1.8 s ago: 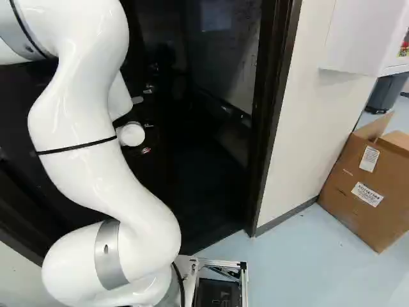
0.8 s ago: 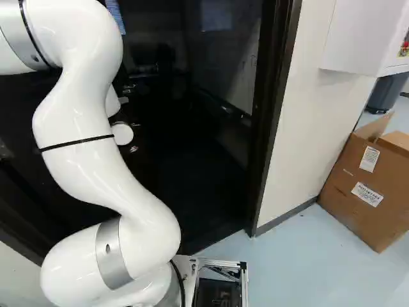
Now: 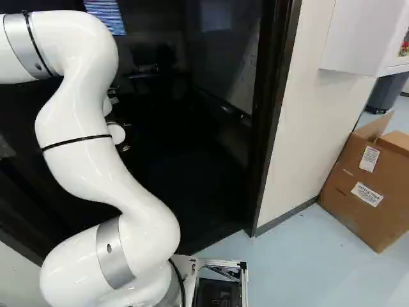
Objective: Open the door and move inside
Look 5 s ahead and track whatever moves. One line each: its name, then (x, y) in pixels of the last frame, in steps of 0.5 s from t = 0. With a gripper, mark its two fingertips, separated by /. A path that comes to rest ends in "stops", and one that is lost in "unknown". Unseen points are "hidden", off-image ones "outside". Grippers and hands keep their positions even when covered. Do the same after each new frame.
dark brown door: (76, 122) (71, 120) (66, 118) (64, 117) stops
robot gripper: (112, 115)/(125, 114) (108, 116)/(119, 116) (104, 116)/(115, 116) (103, 116)/(115, 116) (107, 116)/(119, 115) (112, 115)/(125, 114) (120, 114)/(132, 114) (126, 115)/(139, 114) (132, 116)/(146, 116) (139, 118)/(153, 117) (145, 120)/(160, 119)

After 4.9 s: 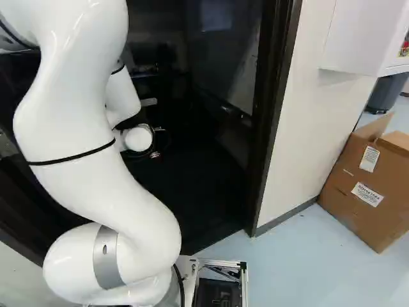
dark brown door: (62, 116) (62, 116) (62, 116) (62, 117) (62, 117) (61, 117) (60, 119) (60, 123) (62, 126) (64, 131) (67, 139)
robot gripper: (144, 120)/(158, 119) (151, 122)/(166, 121) (159, 124)/(174, 123) (164, 126)/(181, 125) (168, 127)/(184, 127) (172, 129)/(188, 129) stops

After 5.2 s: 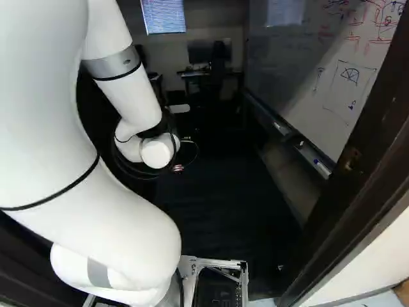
dark brown door: (68, 141) (70, 150) (70, 158) (69, 167) (63, 176) (56, 187) (46, 197) (37, 208) (31, 217) (29, 221) (29, 221)

